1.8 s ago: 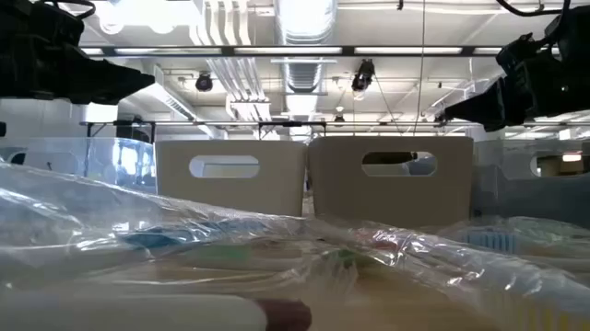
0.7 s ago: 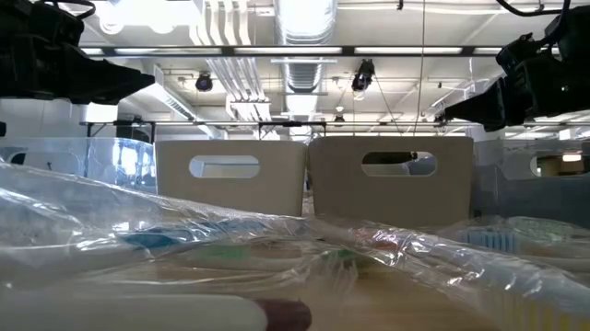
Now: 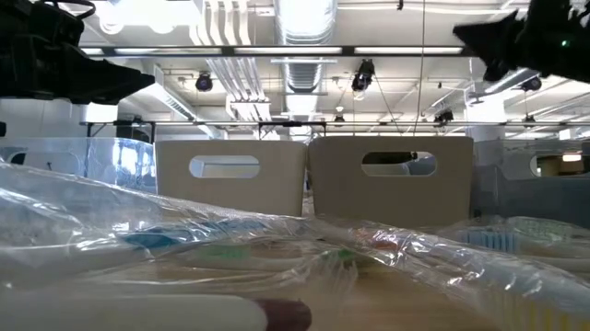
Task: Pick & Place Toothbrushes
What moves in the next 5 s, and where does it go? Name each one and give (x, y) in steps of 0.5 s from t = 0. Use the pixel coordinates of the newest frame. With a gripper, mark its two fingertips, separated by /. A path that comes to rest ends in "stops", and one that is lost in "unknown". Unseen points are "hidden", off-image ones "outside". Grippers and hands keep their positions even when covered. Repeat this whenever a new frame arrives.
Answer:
robot's right gripper: (453, 28)/(453, 28) (410, 31)/(410, 31) (403, 36)/(403, 36) (413, 15)/(413, 15) outside (453, 30)/(453, 30) (504, 29)/(504, 29) (558, 38)/(558, 38) outside outside outside

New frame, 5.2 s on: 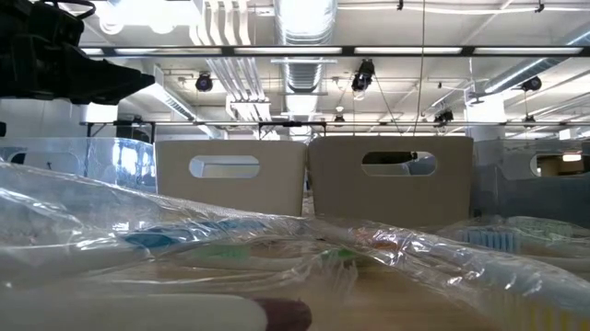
wrapped white and pink toothbrush: hidden hidden hidden hidden hidden hidden (537, 69) (515, 84) (506, 103) (508, 134) (509, 163)
robot's right gripper: outside outside outside outside outside outside (546, 77)/(549, 78) (496, 94)/(499, 95) (483, 108)/(487, 108) (487, 143)/(489, 144) (487, 168)/(490, 168)

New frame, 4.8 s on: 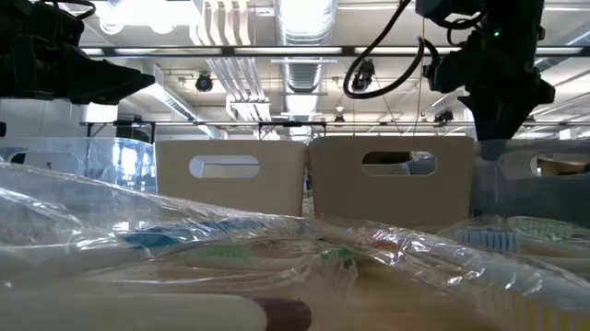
wrapped white and pink toothbrush: (510, 156) (509, 172) (510, 185) (512, 199) (511, 212) (509, 215) stops
robot's right gripper: (488, 159)/(491, 160) (483, 177)/(486, 178) (496, 199)/(499, 200) (493, 208)/(496, 208) (499, 226)/(503, 226) (482, 213)/(493, 214) (480, 182)/(491, 183) (457, 117)/(464, 119) (416, 61)/(418, 62) (394, 10)/(394, 11) outside

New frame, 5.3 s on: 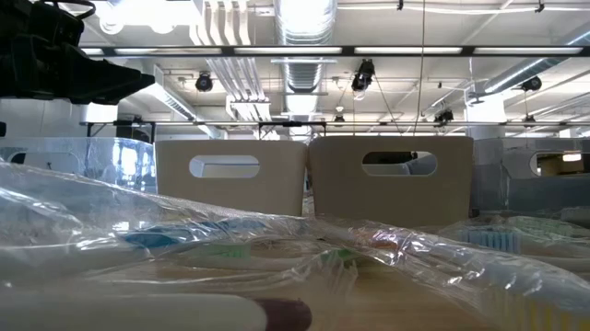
robot's right gripper: outside (343, 13)/(343, 13) (328, 22)/(328, 22) (358, 37)/(358, 37) (397, 5)/(398, 6) (509, 37)/(509, 37) outside outside outside outside outside

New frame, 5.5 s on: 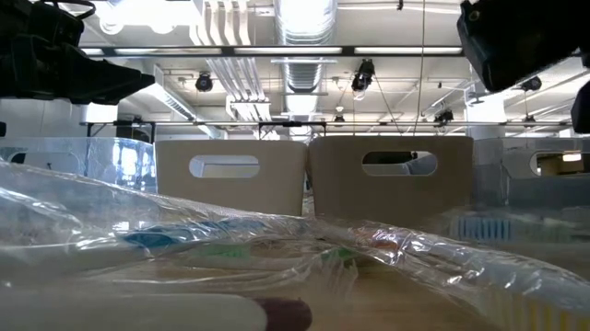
wrapped blue and white toothbrush: (527, 237) (499, 109) (440, 63) (388, 92) (378, 110) (385, 135) (392, 159) hidden hidden hidden hidden
robot's right gripper: outside (583, 27)/(581, 33) (408, 71)/(409, 73) (369, 97)/(371, 98) (365, 114)/(367, 115) (368, 144)/(370, 145) (370, 156)/(372, 157) (376, 183)/(377, 184) (382, 201)/(385, 202) (364, 189)/(382, 195) (377, 144)/(391, 150)

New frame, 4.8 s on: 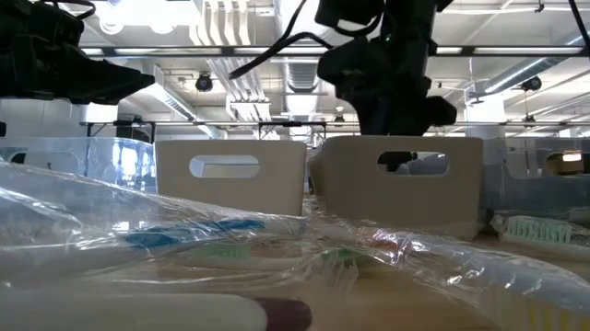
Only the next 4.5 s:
robot's right gripper: (371, 162)/(390, 168) (414, 133)/(417, 134) (473, 135)/(474, 135) (472, 160)/(472, 160) (455, 180)/(455, 180) (461, 148)/(461, 148) (457, 67)/(457, 67) (479, 56)/(479, 57) (435, 29)/(435, 30) (428, 78)/(428, 78)

